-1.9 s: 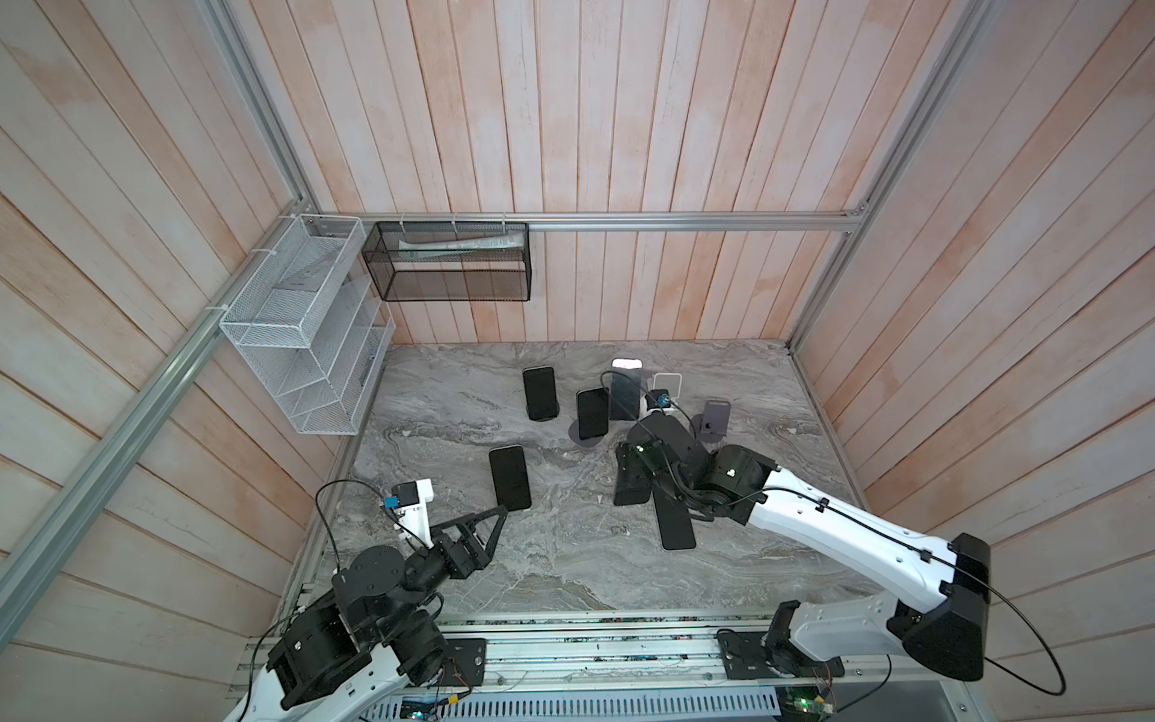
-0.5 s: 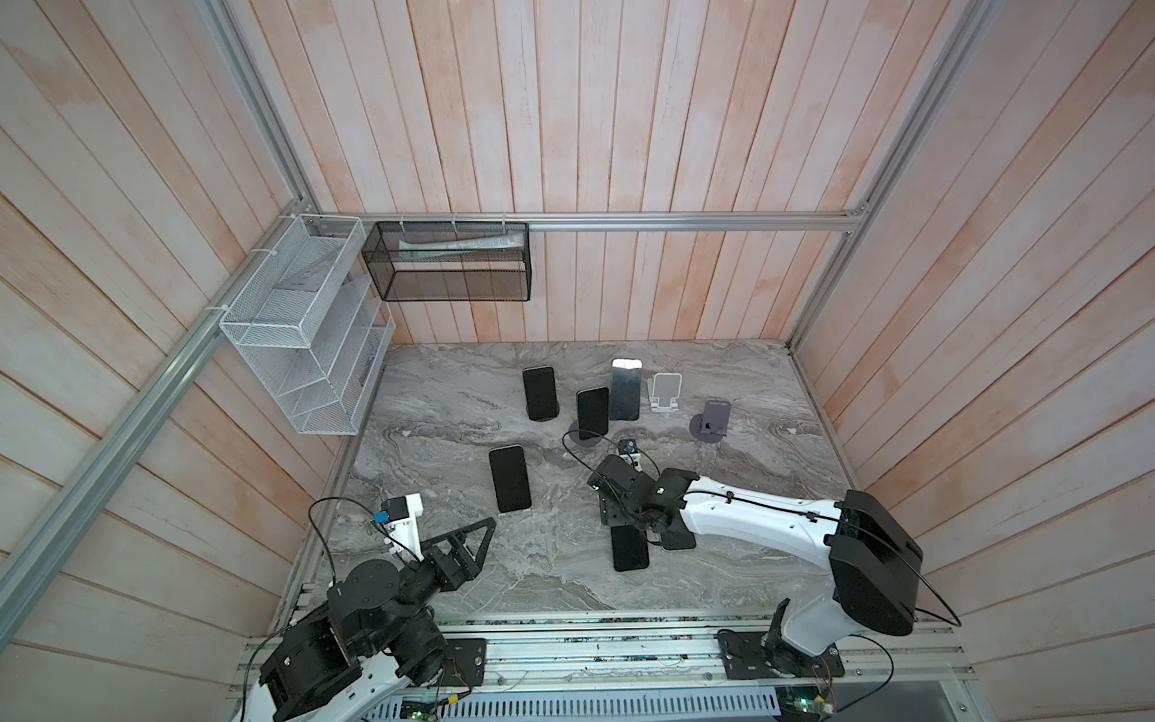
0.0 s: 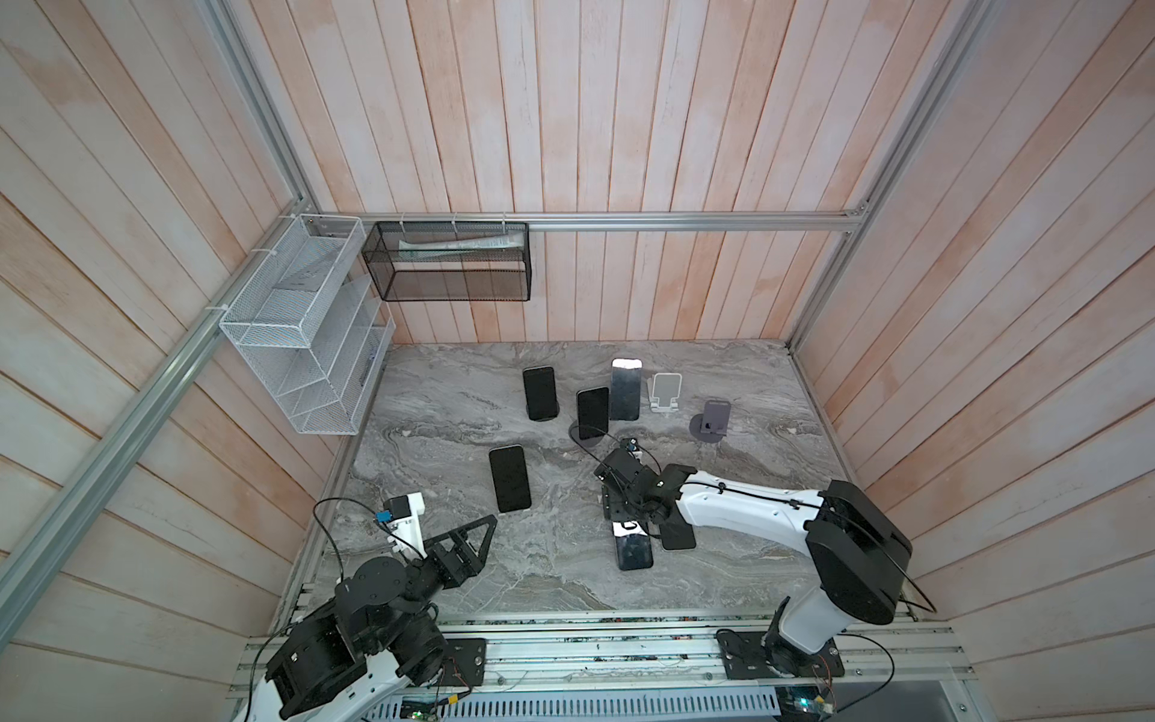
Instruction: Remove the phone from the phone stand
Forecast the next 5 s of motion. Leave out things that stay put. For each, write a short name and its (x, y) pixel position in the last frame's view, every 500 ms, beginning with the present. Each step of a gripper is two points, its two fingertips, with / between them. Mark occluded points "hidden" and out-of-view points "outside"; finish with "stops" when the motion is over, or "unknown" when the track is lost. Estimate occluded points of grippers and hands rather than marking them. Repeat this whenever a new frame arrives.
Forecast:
left gripper: (491, 514)/(496, 520) (489, 514)/(494, 520) (489, 514)/(494, 520) (489, 514)/(494, 520) (491, 514)/(496, 519) (501, 505)/(511, 510) (498, 477)/(524, 479) (496, 471)/(530, 473) stops
right gripper: (606, 516)/(650, 516) (606, 516)/(650, 516) (606, 511)/(651, 510) (600, 505)/(650, 505) (601, 499)/(647, 499) (624, 468)/(639, 475) (681, 461)/(683, 489) (675, 469)/(679, 498) stops

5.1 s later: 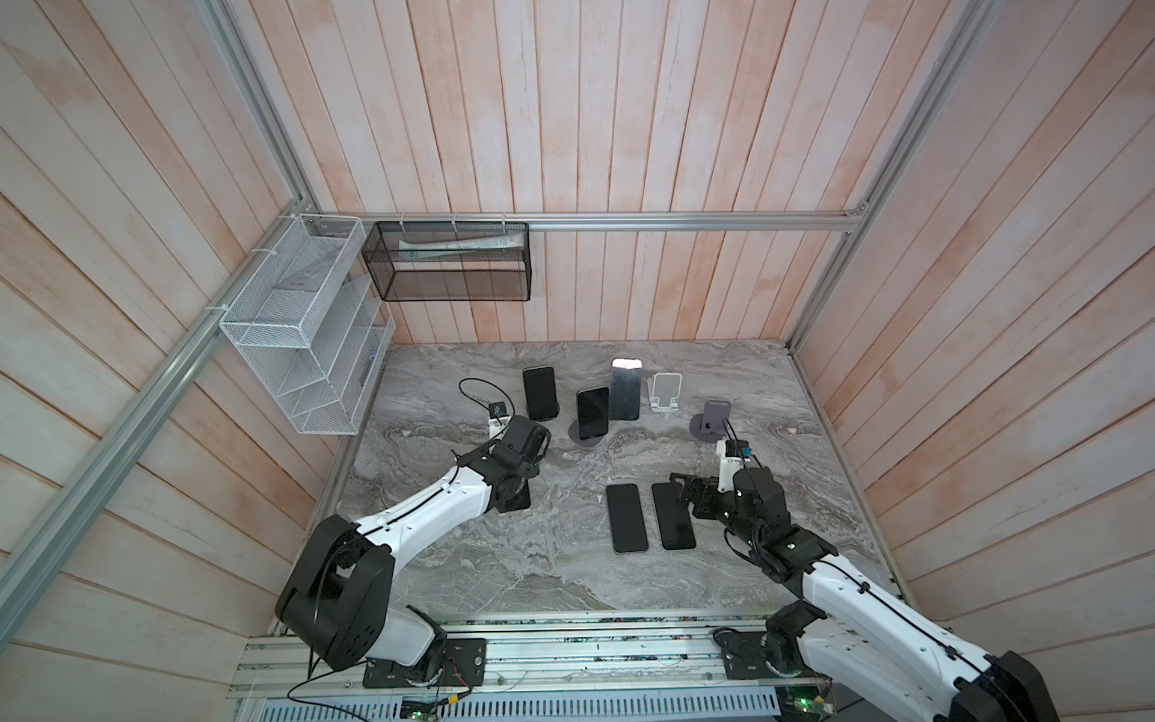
black phone: (511, 478) (534, 487) (557, 495) (577, 507) (582, 527) stops
left gripper: (493, 466)/(532, 469) (515, 475)/(556, 478) (538, 485)/(579, 487) (557, 497)/(598, 499) (561, 516)/(602, 516) (559, 516)/(601, 516) (558, 520)/(600, 520) (559, 519)/(602, 519) (557, 516)/(604, 516) (565, 488)/(596, 486) (525, 483)/(539, 480)

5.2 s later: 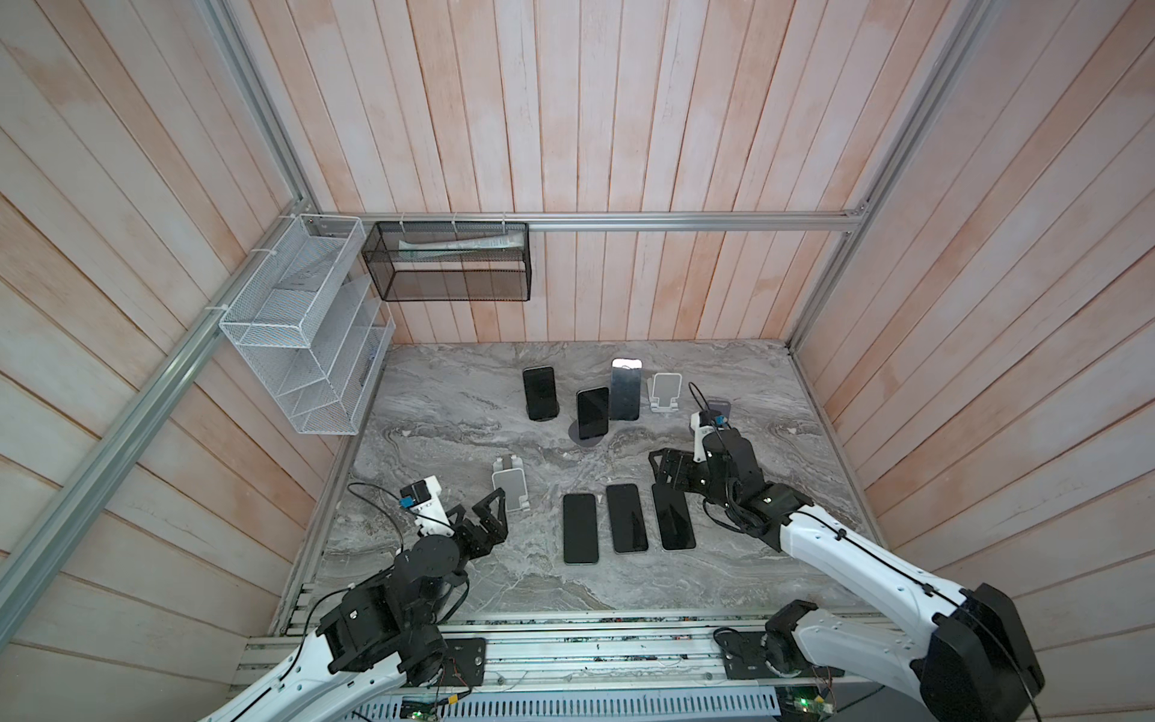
black phone: (592, 413) (592, 413) (592, 413) (592, 413) (592, 413) (592, 413) (592, 413) (593, 411) (596, 408) (630, 414) (691, 438)
left gripper: (494, 491)/(505, 489) (494, 500)/(505, 499) (494, 509)/(505, 509) (495, 515)/(506, 515) (496, 516)/(507, 516) (496, 515)/(507, 515) (495, 513)/(505, 512) (492, 509)/(502, 507) (491, 504)/(502, 502) (509, 495)/(519, 493) (521, 488)/(532, 487)
right gripper: (650, 453)/(657, 478) (621, 426)/(637, 441) (591, 399)/(617, 403) (573, 385)/(605, 383) (572, 391)/(608, 389) (573, 394)/(608, 391) (575, 395)/(608, 392) (577, 396)/(609, 392) (579, 397)/(612, 393) (613, 404)/(646, 402) (673, 428)/(707, 426)

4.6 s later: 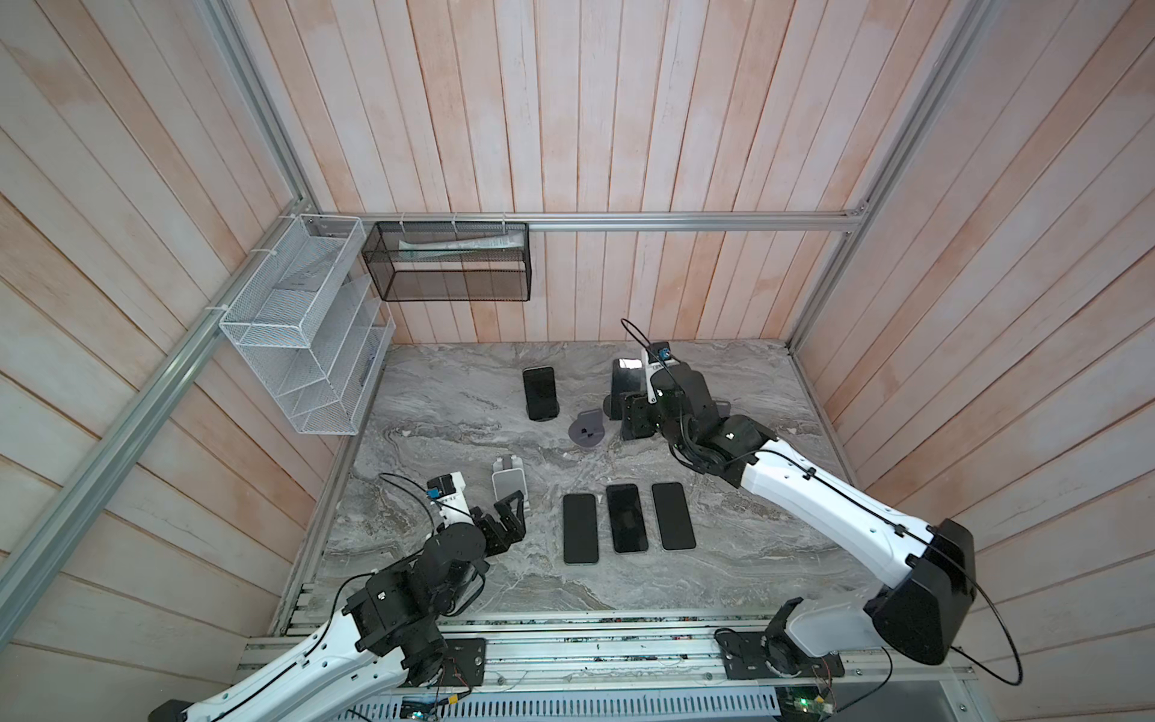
black phone: (637, 415) (704, 444) (712, 455) (720, 465) (720, 473) (713, 478) (710, 489) (712, 506) stops
left gripper: (512, 493)/(523, 491) (523, 487)/(534, 486) (531, 487)/(541, 486) (538, 486)/(548, 487) (541, 484)/(549, 486) (540, 482)/(548, 485) (540, 480)/(547, 484) (541, 482)/(548, 485) (545, 486)/(552, 489) (546, 494)/(553, 497) (542, 499)/(549, 502)
right gripper: (621, 406)/(653, 404) (686, 433)/(720, 431) (693, 442)/(729, 440) (701, 451)/(738, 449) (700, 456)/(738, 454) (693, 457)/(733, 456) (689, 463)/(729, 461) (688, 475)/(731, 473) stops

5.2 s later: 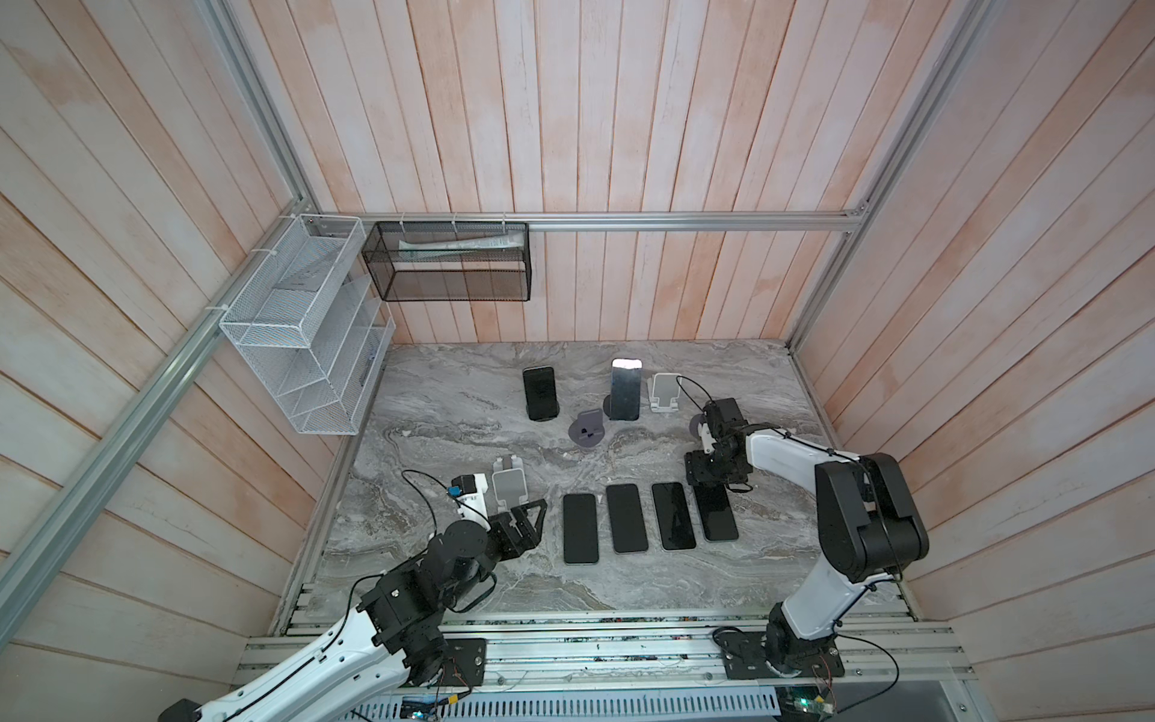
purple-grey round-base phone stand: (587, 428) (587, 428) (587, 428) hidden hidden hidden hidden hidden hidden hidden (481, 417)
left gripper: (540, 500)/(547, 502) (533, 481)/(544, 480) (545, 469)/(563, 477) (592, 428)/(615, 433) (615, 399)/(646, 404) (611, 406)/(642, 411) (606, 413)/(639, 417) (591, 425)/(620, 429) (534, 420)/(562, 424) (470, 404)/(500, 407) (470, 409)/(504, 412)
right gripper: (686, 478)/(736, 477) (692, 444)/(708, 461) (688, 453)/(697, 478) stops

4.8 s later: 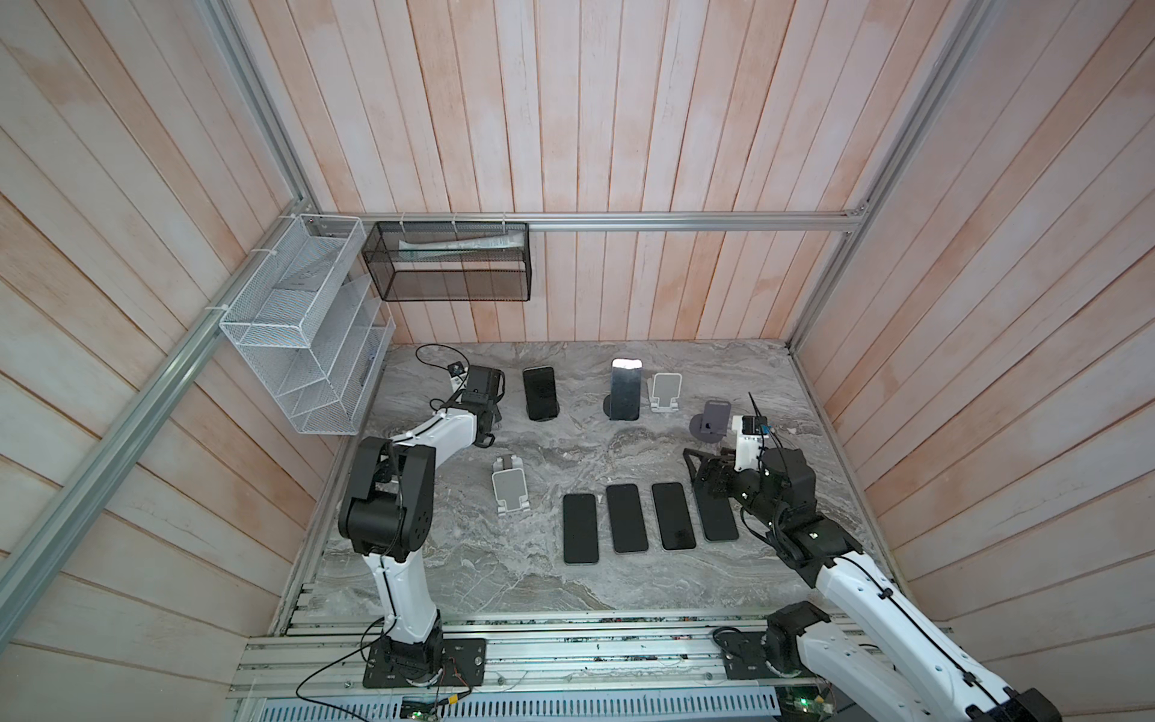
left gripper: (471, 408)/(502, 412) (469, 410)/(507, 413) (469, 398)/(500, 401) (468, 404)/(483, 401) (486, 389)/(497, 389) (514, 361)/(523, 364) (522, 370)/(530, 373) stops
right gripper: (684, 449)/(693, 478) (682, 451)/(693, 480) (684, 446)/(695, 477) (684, 448)/(695, 477) (691, 443)/(695, 471) (703, 435)/(705, 461) (655, 374)/(654, 401) (618, 358)/(638, 364) (605, 366)/(639, 366) stops

